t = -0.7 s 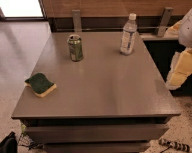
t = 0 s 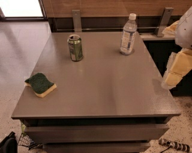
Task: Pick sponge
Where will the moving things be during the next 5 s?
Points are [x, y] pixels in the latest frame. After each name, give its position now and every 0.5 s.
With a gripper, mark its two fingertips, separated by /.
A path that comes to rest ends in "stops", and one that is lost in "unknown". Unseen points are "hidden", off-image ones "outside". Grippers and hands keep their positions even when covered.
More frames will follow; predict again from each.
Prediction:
robot gripper: [164, 86]/[163, 32] [141, 90]/[145, 37] [118, 90]/[127, 40] [100, 88]/[113, 41] [91, 87]/[107, 41] [78, 91]/[95, 46] [59, 96]/[77, 53] [48, 100]/[64, 58] [42, 104]/[59, 62] [39, 103]/[54, 67] [35, 96]/[46, 72]

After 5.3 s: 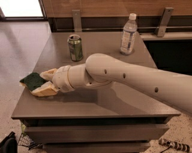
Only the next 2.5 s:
green and yellow sponge: [35, 84] [33, 84] [32, 84] [31, 77] [34, 63] [36, 53]
robot gripper: [32, 92]/[40, 75] [32, 92]/[38, 76] [31, 91]/[37, 76] [31, 84]/[37, 68] [36, 71]/[39, 53] [40, 62]/[42, 42]

